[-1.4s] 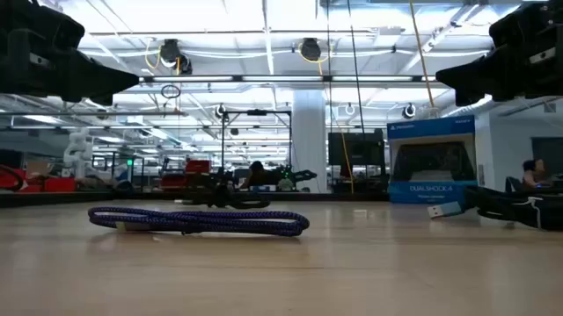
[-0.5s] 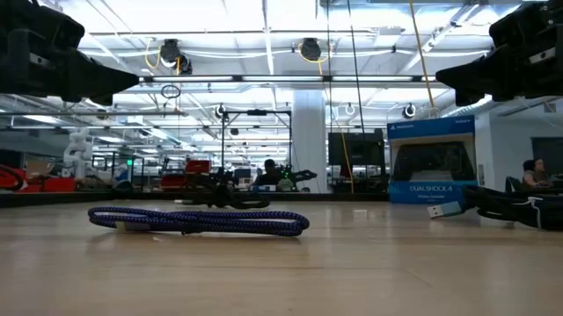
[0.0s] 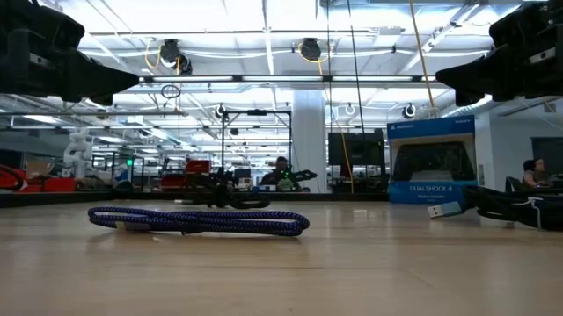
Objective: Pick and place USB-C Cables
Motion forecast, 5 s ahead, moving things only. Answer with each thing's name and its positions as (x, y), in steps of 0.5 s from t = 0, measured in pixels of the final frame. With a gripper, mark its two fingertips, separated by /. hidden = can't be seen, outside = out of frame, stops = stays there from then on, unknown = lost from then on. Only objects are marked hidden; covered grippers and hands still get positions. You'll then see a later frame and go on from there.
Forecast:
robot's left gripper: (138, 81)/(137, 80) (138, 81)/(137, 80) (138, 81)/(137, 80) (138, 81)/(137, 80) (138, 81)/(137, 80) (138, 81)/(137, 80) (138, 81)/(137, 80) (138, 81)/(137, 80) (135, 31)/(133, 29) outside outside
robot's right gripper: (443, 77)/(443, 77) (443, 77)/(443, 77) (443, 77)/(443, 77) (443, 76)/(443, 76) (442, 43)/(442, 43) outside outside outside outside stops

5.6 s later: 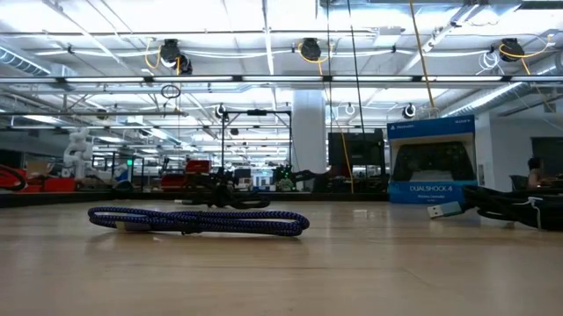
robot's right gripper: outside outside outside outside outside outside (483, 52)/(483, 52) (497, 110)/(497, 110) (536, 134)/(525, 137) (528, 148)/(504, 153) (530, 167)/(507, 172)

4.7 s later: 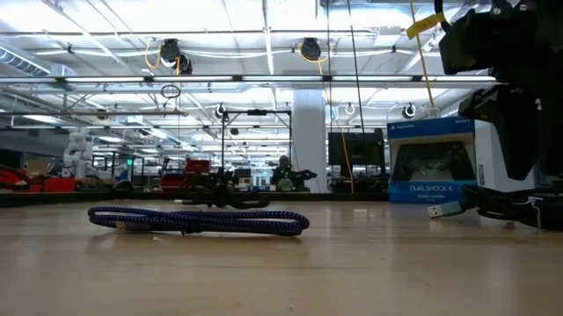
black coiled USB cable: (515, 209) (515, 209) (514, 208) (509, 206) (510, 174) hidden hidden hidden hidden hidden hidden
robot's right gripper: (533, 158)/(509, 162) (528, 173)/(507, 178) (542, 205)/(517, 206) (526, 205)/(520, 205) (535, 189)/(531, 190) outside/(561, 65) outside outside outside outside outside

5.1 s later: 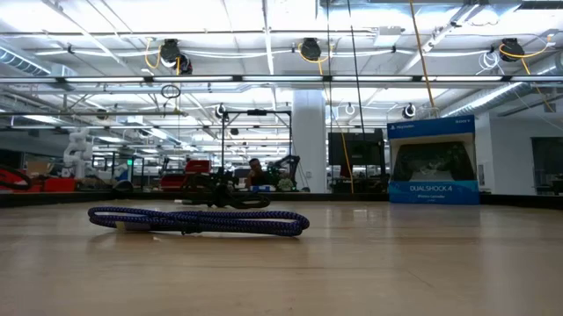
robot's left gripper: outside outside outside outside outside outside outside outside (218, 114)/(204, 95) (204, 198)/(188, 198) (199, 224)/(181, 231)
robot's right gripper: outside outside outside outside outside outside outside/(498, 7) (438, 24)/(430, 41) (410, 50)/(404, 65) stops

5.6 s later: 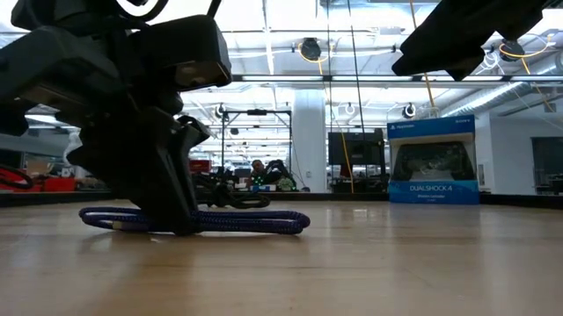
purple braided USB cable: (194, 221) (215, 160) (235, 100) (267, 38) (281, 10) (316, 8) (318, 7) (321, 7) (339, 8) (438, 9) hidden
robot's left gripper: (187, 233)/(180, 235) (186, 229)/(181, 231) (207, 127)/(202, 125) (262, 48)/(261, 45) outside outside outside outside outside outside outside
robot's right gripper: (409, 51)/(403, 65) (409, 51)/(403, 65) (409, 51)/(403, 65) (398, 41)/(393, 57) outside outside outside outside outside outside outside

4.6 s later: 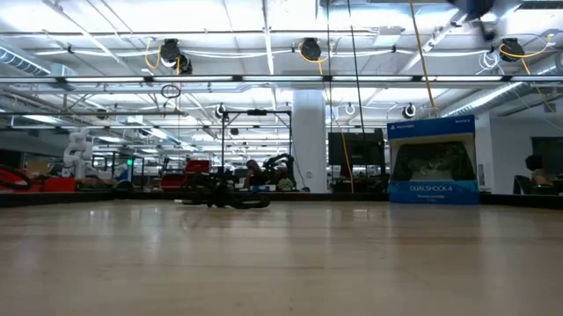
robot's left gripper: outside outside outside outside outside outside outside outside outside outside (252, 3)/outside

